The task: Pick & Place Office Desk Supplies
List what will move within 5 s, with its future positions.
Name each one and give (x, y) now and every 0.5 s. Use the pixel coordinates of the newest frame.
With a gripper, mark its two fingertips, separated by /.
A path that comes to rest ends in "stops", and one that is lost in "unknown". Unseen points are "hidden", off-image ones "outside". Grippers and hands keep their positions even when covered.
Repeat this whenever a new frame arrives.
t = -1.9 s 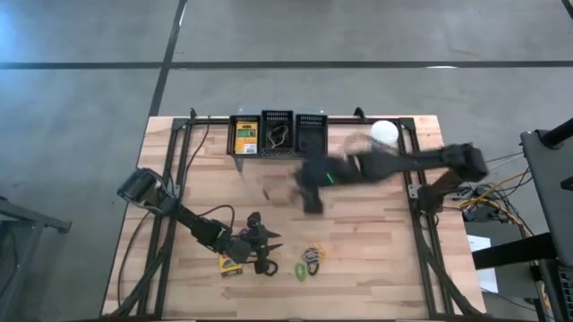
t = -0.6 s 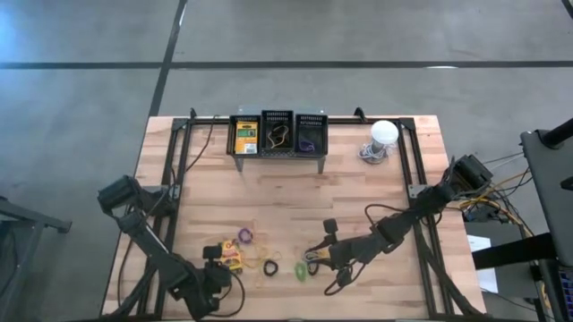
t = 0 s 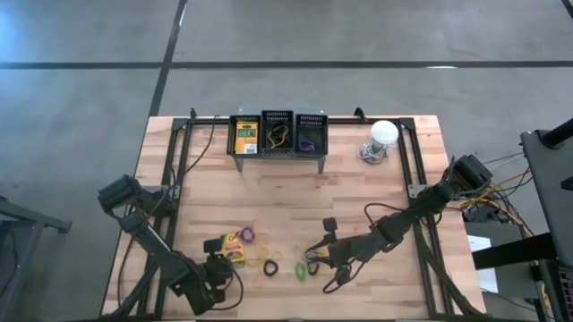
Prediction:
yellow staple box: (233, 250) (235, 246) (234, 235) (233, 226) (232, 222) (232, 221) (231, 235) (232, 247) stops
purple hair tie: (246, 235) (250, 234) (255, 233) stops
robot's left gripper: (232, 262)/(232, 269) (233, 261)/(233, 261) (239, 245)/(239, 245) (228, 214)/(228, 214) (232, 228)/(232, 228) (227, 216)/(228, 219) (218, 224)/(218, 224) (231, 253)/(231, 253) (239, 259)/(237, 272) (244, 256)/(243, 265) (247, 258)/(247, 267)

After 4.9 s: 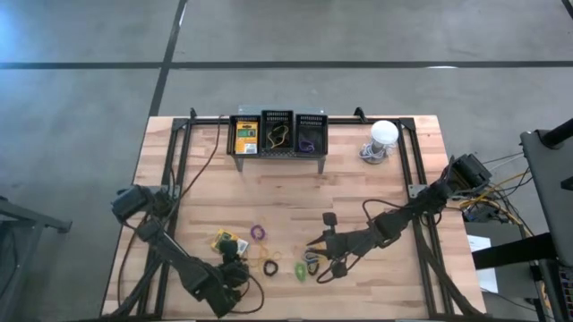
yellow staple box: (230, 244) (228, 236) (226, 229) (228, 218) (240, 210) (243, 206) stops
robot's left gripper: (247, 258)/(247, 268) (242, 250)/(241, 263) (236, 238)/(235, 247) (216, 225)/(219, 229) (248, 217)/(249, 218) (245, 229)/(245, 229) (234, 209)/(235, 219) (236, 210)/(236, 221) (241, 218)/(242, 227) (235, 214)/(235, 224) (238, 212)/(238, 220)

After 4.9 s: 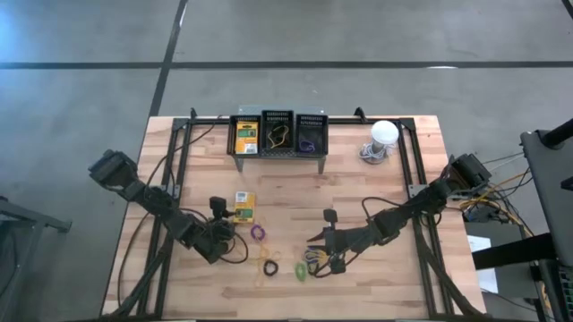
yellow staple box: (244, 207) (246, 201) (262, 216) (260, 180) (255, 149) (248, 121) (245, 125) (242, 129) (239, 132) (244, 134) (251, 135)
robot's left gripper: (238, 212)/(238, 221) (239, 211)/(240, 213) (252, 209)/(252, 209) (252, 189)/(252, 189) (238, 124)/(238, 124) (240, 117)/(240, 117) (240, 127)/(240, 127) (242, 126)/(242, 133) (215, 128)/(218, 131) (225, 135)/(225, 135) (222, 131)/(222, 131)

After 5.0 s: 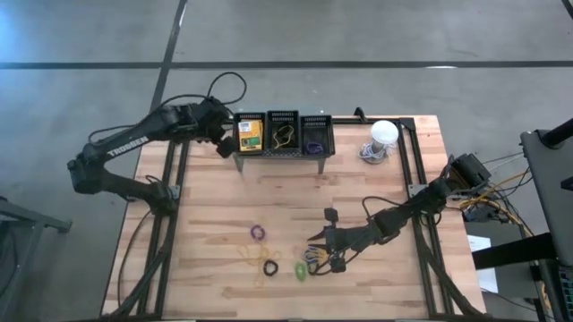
purple hair tie: (258, 233) (258, 233) (258, 233) (258, 233) (259, 233) hidden hidden (287, 205) (302, 169) (313, 141) (312, 145)
robot's left gripper: (222, 131)/(222, 131) (240, 204)/(240, 204) (257, 236)/(257, 236) (249, 229)/(249, 229) (253, 227)/(253, 227) stops
robot's right gripper: (308, 244)/(308, 241) (308, 244)/(308, 241) (296, 242)/(296, 234) (271, 242)/(272, 231) (265, 240)/(262, 230) (271, 236)/(270, 236) (295, 243)/(295, 243) (291, 205)/(291, 205) (314, 136)/(314, 136) (316, 132)/(319, 127) (305, 189)/(306, 179)

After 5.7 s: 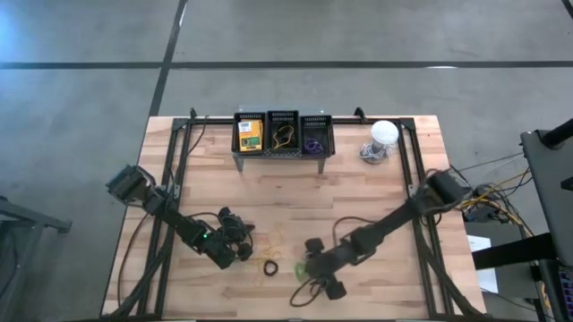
green hair tie: (301, 272) hidden hidden (309, 177) (319, 134) (320, 140) stops
yellow rubber band: (250, 256) (250, 256) (250, 256) (250, 256) (250, 256) (250, 256) (250, 256) (250, 256) (250, 256) (251, 252) (263, 222)
robot's left gripper: (254, 226)/(254, 226) (254, 226)/(254, 226) (254, 226)/(254, 226) (254, 226)/(254, 226) (254, 226)/(254, 226) (254, 226)/(254, 226) (265, 240)/(265, 241) (239, 249)/(239, 249) (240, 247)/(240, 256) (251, 245)/(252, 254) (254, 253)/(254, 253)
robot's right gripper: (310, 284)/(306, 273) (304, 283)/(298, 274) (301, 273)/(301, 272) (299, 170)/(300, 169) (316, 134)/(317, 131) (306, 160)/(308, 150) (311, 254)/(309, 245) (298, 265)/(297, 256) (296, 264)/(294, 255) stops

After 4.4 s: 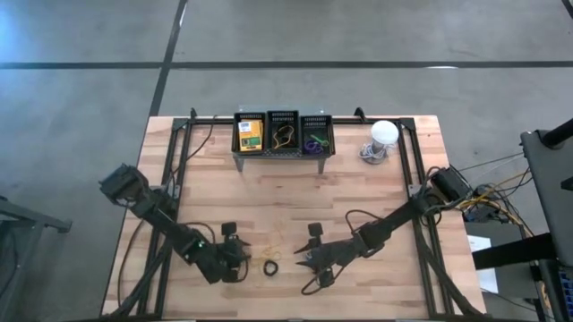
yellow rubber band: (250, 256) (261, 226) (272, 195) (283, 165) (285, 139) stops
robot's left gripper: (251, 244)/(251, 255) (253, 253)/(253, 253) (263, 238)/(263, 238) (280, 155)/(280, 156) (278, 120)/(278, 120) (268, 125)/(275, 132) (274, 200)/(277, 209) (273, 232)/(274, 240) stops
robot's right gripper: (296, 263)/(294, 255) (295, 262)/(294, 254) (301, 258)/(300, 250) (308, 252)/(307, 245) (310, 255)/(309, 247) (310, 255)/(309, 247) (313, 265)/(311, 257) (313, 276)/(310, 269) (316, 263)/(314, 254) (314, 264)/(313, 262) (311, 263)/(309, 260)

